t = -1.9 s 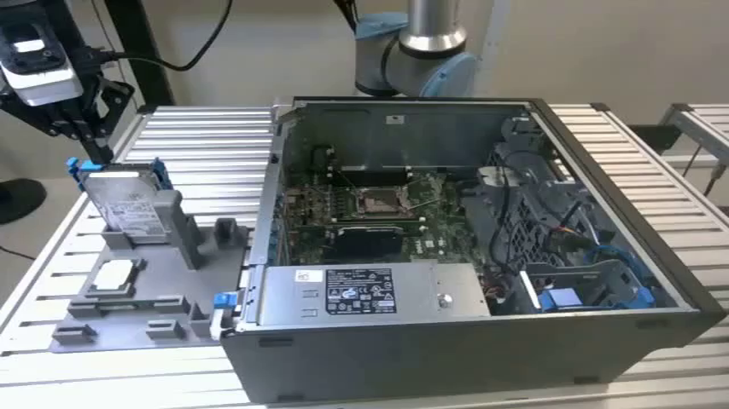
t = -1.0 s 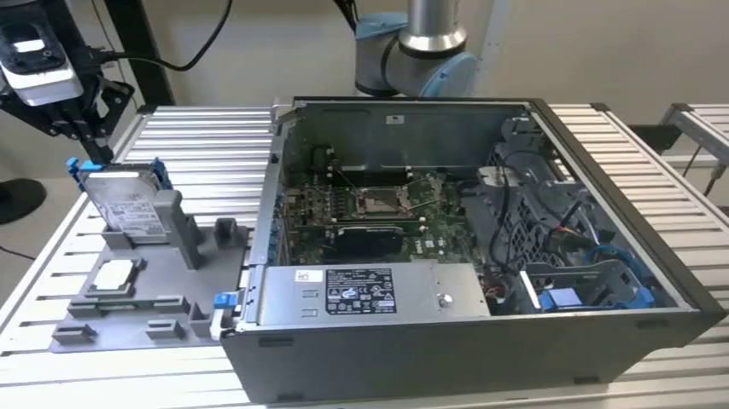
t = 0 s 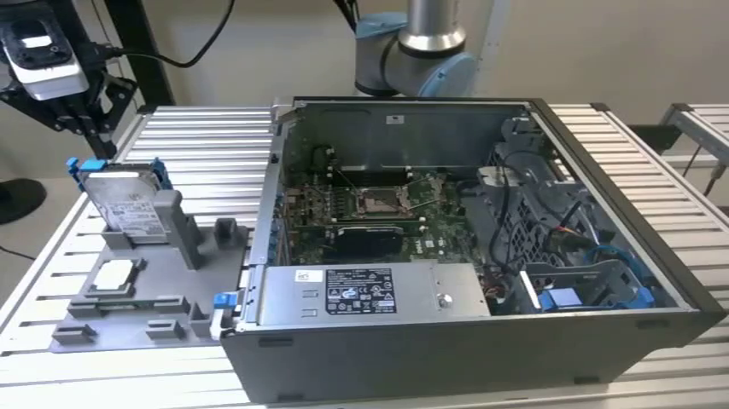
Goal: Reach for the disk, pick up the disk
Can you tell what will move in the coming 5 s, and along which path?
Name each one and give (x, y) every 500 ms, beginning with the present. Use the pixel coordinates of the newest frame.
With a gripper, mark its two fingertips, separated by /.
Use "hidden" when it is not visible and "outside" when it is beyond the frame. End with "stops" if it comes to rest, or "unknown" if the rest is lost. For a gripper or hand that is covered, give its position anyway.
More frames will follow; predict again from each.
gripper: (110, 155)/(110, 155) (100, 152)/(100, 152) (90, 152)/(90, 152) stops

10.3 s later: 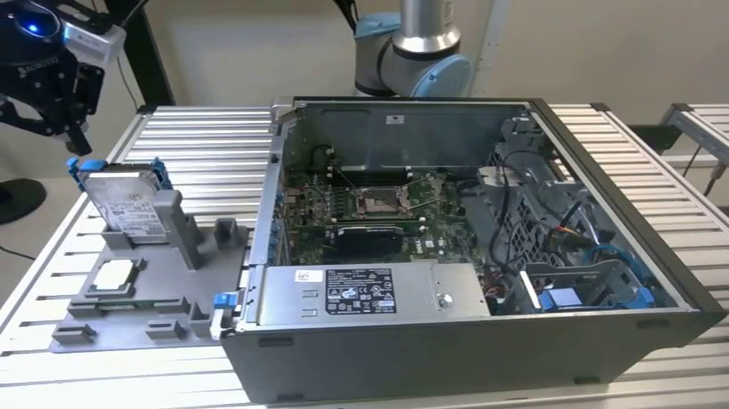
gripper: (82, 151)/(82, 151) (82, 151)/(82, 151) (83, 152)/(83, 152) (84, 153)/(84, 153) (85, 153)/(85, 153) (99, 125)/(58, 168) (101, 130)/(62, 172) (102, 133)/(67, 176) (102, 137)/(72, 180) (105, 141)/(79, 184) (108, 143)/(82, 185)

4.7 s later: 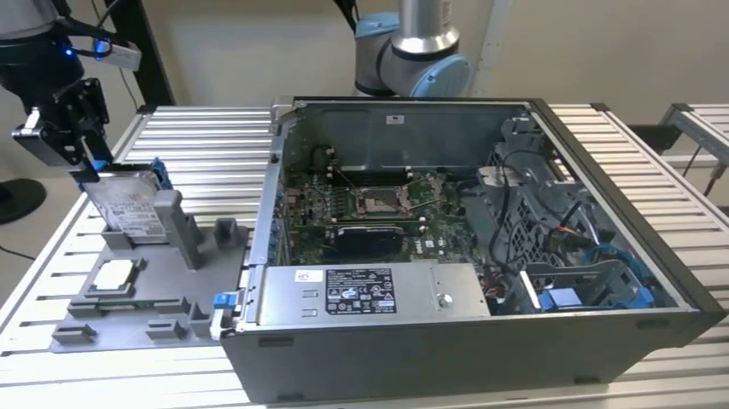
gripper: (107, 142)/(81, 185) (109, 144)/(83, 186) (110, 147)/(85, 189) (112, 151)/(88, 193) (114, 155)/(89, 197) (116, 158)/(92, 201) (118, 163)/(95, 206) (121, 168)/(98, 211) (124, 174)/(102, 216) stops

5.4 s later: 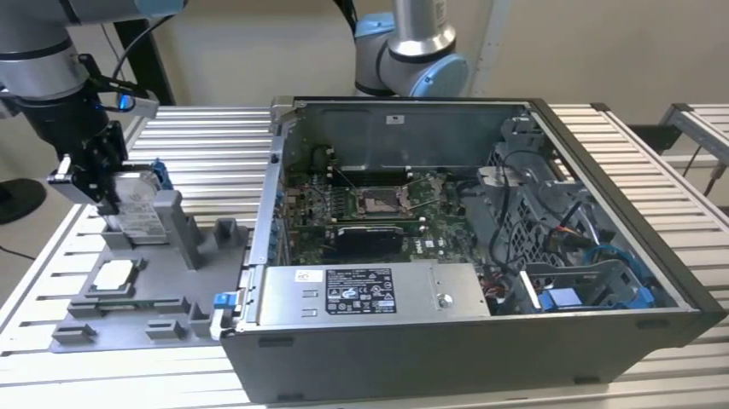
gripper: (125, 176)/(104, 219) (123, 173)/(101, 215) (123, 172)/(101, 215) (116, 199)/(116, 199) (116, 199)/(116, 199) (116, 198)/(116, 198) (116, 198)/(116, 198) (115, 197)/(115, 197) (113, 194)/(113, 194) (110, 189)/(110, 189) (108, 184)/(108, 184)

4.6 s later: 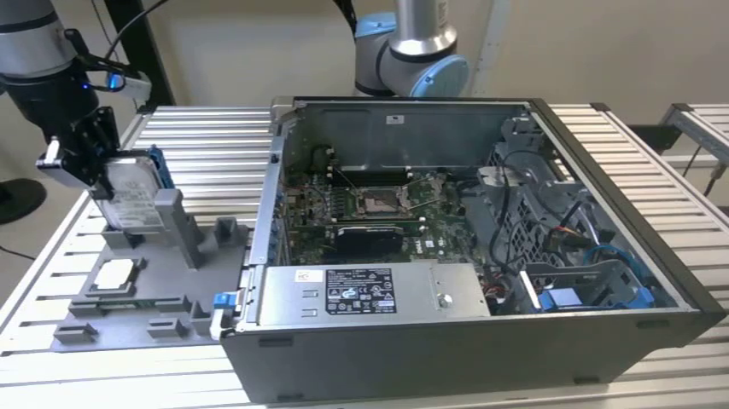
hard disk in blue caddy: (129, 192) (126, 187) (125, 183) (123, 179) (121, 174) (118, 168) (116, 162) (114, 157) (109, 147) (104, 136) (100, 126)
gripper: (110, 188)/(110, 188) (107, 183)/(107, 183) (104, 178)/(104, 178) (101, 173)/(101, 173) (99, 169)/(99, 169) (96, 164)/(96, 164) (93, 159)/(93, 159) (89, 152)/(89, 152) (84, 144)/(84, 144) (79, 134)/(79, 134) (73, 122)/(73, 122)

